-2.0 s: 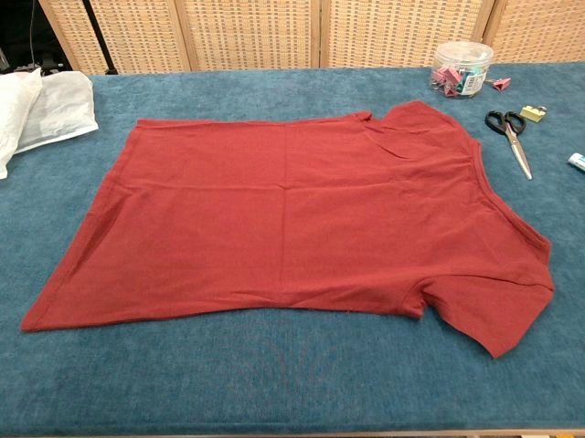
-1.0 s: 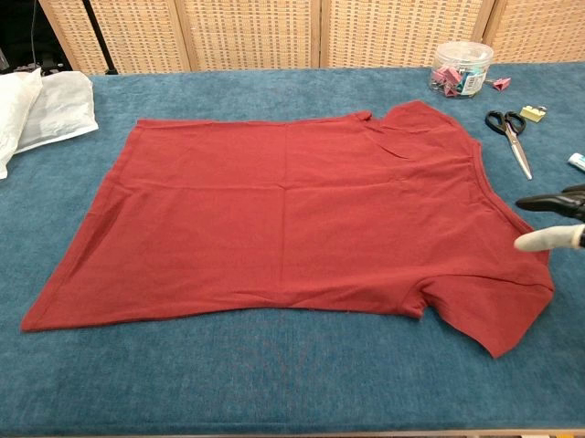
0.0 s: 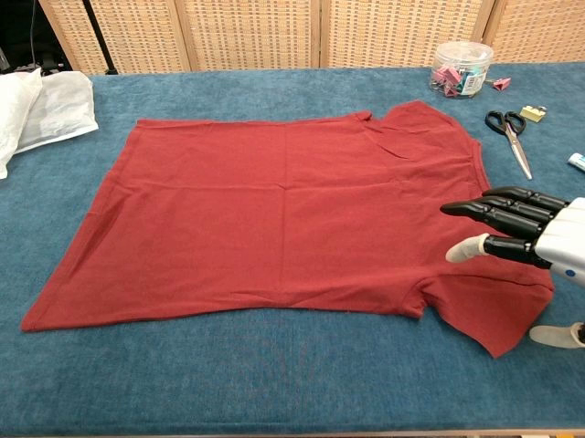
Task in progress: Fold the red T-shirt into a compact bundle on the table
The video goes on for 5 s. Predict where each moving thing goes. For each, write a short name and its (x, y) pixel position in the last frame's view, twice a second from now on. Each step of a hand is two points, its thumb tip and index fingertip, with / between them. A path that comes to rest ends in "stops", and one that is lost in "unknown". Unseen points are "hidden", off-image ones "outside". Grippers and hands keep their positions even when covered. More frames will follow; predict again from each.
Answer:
left robot hand: outside outside outside outside (0, 327)/(8, 275) (8, 328)/(24, 277) (24, 329)/(43, 279) (37, 321)/(55, 274) (48, 300)/(66, 264) (48, 298)/(67, 272) (48, 297)/(57, 278)
right robot hand: (532, 333)/(448, 258) (499, 314)/(435, 262) (479, 293)/(455, 279) (476, 296)/(456, 282) (478, 292)/(458, 279) (479, 289)/(460, 275) (480, 286)/(461, 273) (482, 285)/(463, 271) (483, 282)/(465, 269) stops

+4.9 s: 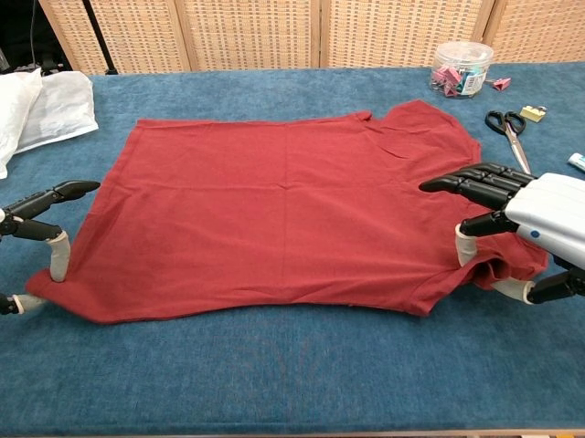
red T-shirt: (294, 215) (294, 215) (293, 217) (300, 265) (305, 306) (307, 325) (309, 328) (307, 304) (317, 275) (324, 260) (322, 256)
left robot hand: (48, 297)/(58, 278) (48, 297)/(56, 277) (23, 307)/(31, 287) (9, 350)/(12, 330) (0, 394)/(0, 374) (0, 436)/(0, 422) (0, 421)/(0, 401) (0, 306)/(2, 290) (50, 223)/(52, 210) (87, 199)/(87, 188) (101, 196)/(103, 184)
right robot hand: (486, 281)/(467, 267) (488, 281)/(468, 267) (510, 303)/(488, 287) (551, 382)/(525, 365) (583, 436)/(567, 436) (583, 436)/(583, 436) (583, 436)/(583, 436) (576, 315)/(555, 301) (521, 228)/(504, 212) (493, 203)/(478, 188) (485, 198)/(471, 182)

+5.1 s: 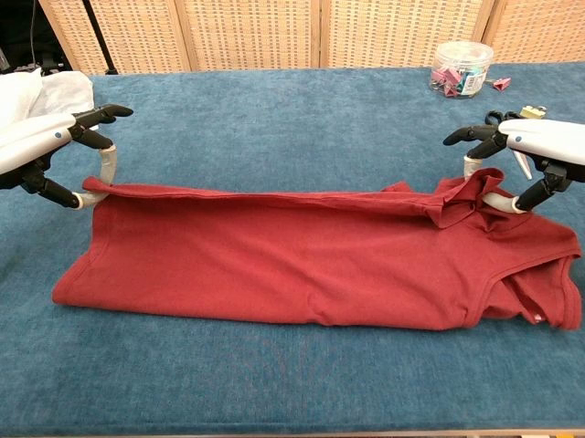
red T-shirt: (322, 255) (324, 252) (323, 251) (323, 251) (323, 251) (323, 251) (323, 251) (323, 251) (322, 252) (315, 249) (267, 237)
left robot hand: (104, 195)/(106, 183) (117, 198)/(119, 188) (109, 172)/(136, 129) (106, 199)/(128, 118) (110, 186)/(135, 126) (118, 184)/(139, 155) (127, 197)/(143, 175) (129, 202)/(141, 184) (131, 201)/(137, 189) (124, 193)/(130, 182) (79, 177)/(85, 166)
right robot hand: (484, 197)/(470, 181) (492, 210)/(460, 178) (518, 205)/(473, 113) (551, 193)/(500, 88) outside outside outside outside outside outside outside

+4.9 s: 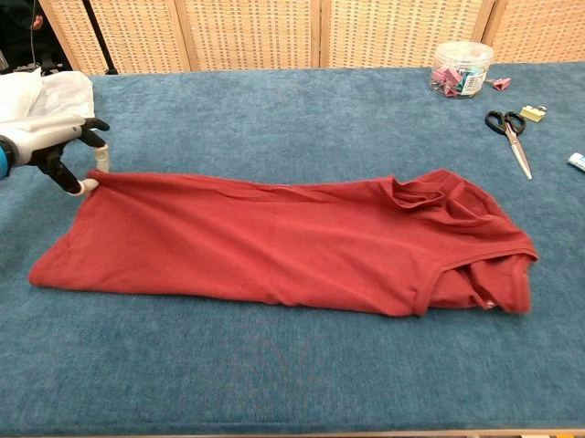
red T-shirt: (287, 241) (189, 219) (108, 204) (87, 203) (102, 202) (133, 192) (156, 197) (169, 201) (174, 203) stops
left robot hand: (96, 183)/(102, 172) (12, 155)/(16, 142) outside outside outside (82, 108)/(92, 96) (144, 117)/(154, 106) (192, 128)/(201, 117) (221, 140)/(229, 128) (242, 163)/(258, 111) (213, 141)/(229, 64)

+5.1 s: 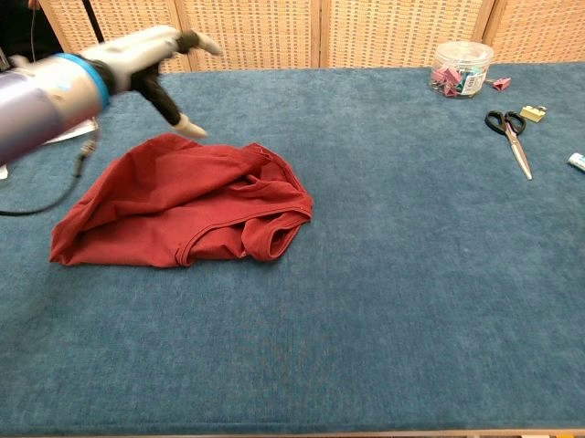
left robot hand: (205, 134)/(220, 53) (108, 119)/(128, 65) (102, 142)/(130, 93) (130, 160)/(161, 123) (140, 159)/(163, 138) (142, 158)/(154, 146) (147, 130)/(157, 119) (172, 149)/(185, 143) (195, 182)/(210, 183) (187, 202)/(199, 208) (181, 212)/(191, 219)

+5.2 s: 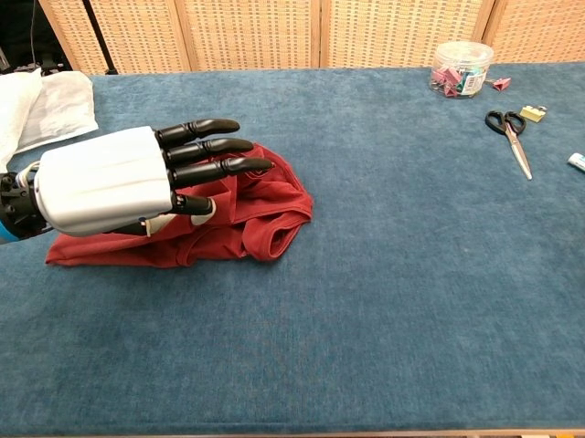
left robot hand: (184, 214)/(195, 223) (185, 236)/(198, 244) (189, 225)/(241, 181) (190, 194)/(254, 106) (206, 182)/(265, 94) (236, 190)/(302, 112) (253, 194)/(321, 120) (258, 187)/(321, 110) (244, 154)/(299, 63) (191, 103)/(242, 0) outside

